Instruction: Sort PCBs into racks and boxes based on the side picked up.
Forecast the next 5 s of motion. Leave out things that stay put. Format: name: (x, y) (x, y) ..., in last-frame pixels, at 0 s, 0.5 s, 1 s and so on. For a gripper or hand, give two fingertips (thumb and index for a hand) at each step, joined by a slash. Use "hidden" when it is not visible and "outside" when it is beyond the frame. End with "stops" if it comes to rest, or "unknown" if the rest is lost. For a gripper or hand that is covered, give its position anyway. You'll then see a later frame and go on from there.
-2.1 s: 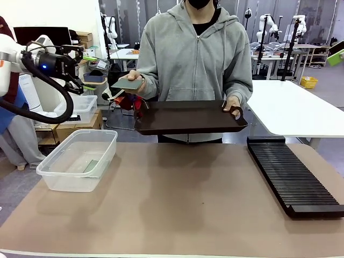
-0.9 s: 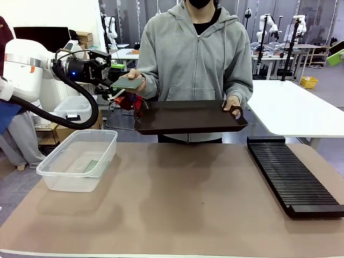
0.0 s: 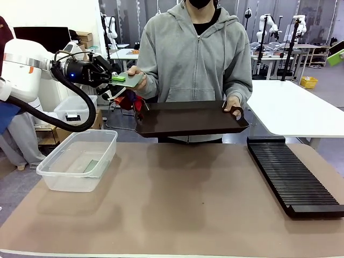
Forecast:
green circuit board: (126, 80) (125, 80) (125, 80) (125, 80) (125, 80) (125, 80) (121, 82) (103, 91) (92, 112) (86, 130) (88, 142)
dark brown tray: (191, 118) (189, 118) (189, 117) (187, 116) (186, 113) (188, 113) (191, 114) stops
hand on the left: (131, 74)/(125, 81) (130, 75)/(124, 82) (130, 75)/(124, 82) (130, 75)/(125, 82) (139, 100)/(132, 106) (143, 109)/(137, 113) (145, 111)/(140, 114) (147, 112)/(141, 114) stops
robot's left gripper: (125, 81)/(125, 82) (124, 82)/(124, 83) (124, 82)/(124, 83) (124, 82)/(124, 83) (124, 82)/(124, 83) (124, 82)/(124, 83) (123, 82)/(123, 83) (99, 93)/(99, 94) (84, 115)/(84, 115) (82, 133)/(82, 133) (87, 148)/(86, 148)

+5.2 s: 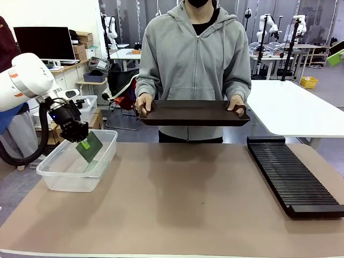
green circuit board: (89, 147) (90, 148) (91, 154) (91, 159) (90, 163) (91, 169) stops
robot's left gripper: (87, 149)/(86, 149) (88, 150)/(87, 150) (89, 155)/(89, 156) (90, 165)/(89, 165) (94, 163)/(87, 165) (92, 157)/(76, 160) (89, 157)/(75, 160) (90, 157)/(75, 160) (87, 155)/(72, 157) (84, 150)/(70, 150) (83, 149)/(70, 149)

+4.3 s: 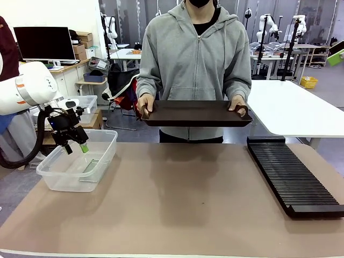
robot's left gripper: (85, 153)/(70, 153) (83, 147)/(69, 147) (83, 149)/(70, 149) (83, 149)/(70, 149) (83, 149)/(70, 149) (79, 147)/(67, 147) (52, 119)/(51, 119) (55, 86)/(53, 84) (56, 72)/(53, 68) (56, 74)/(53, 70) (57, 56)/(52, 50)

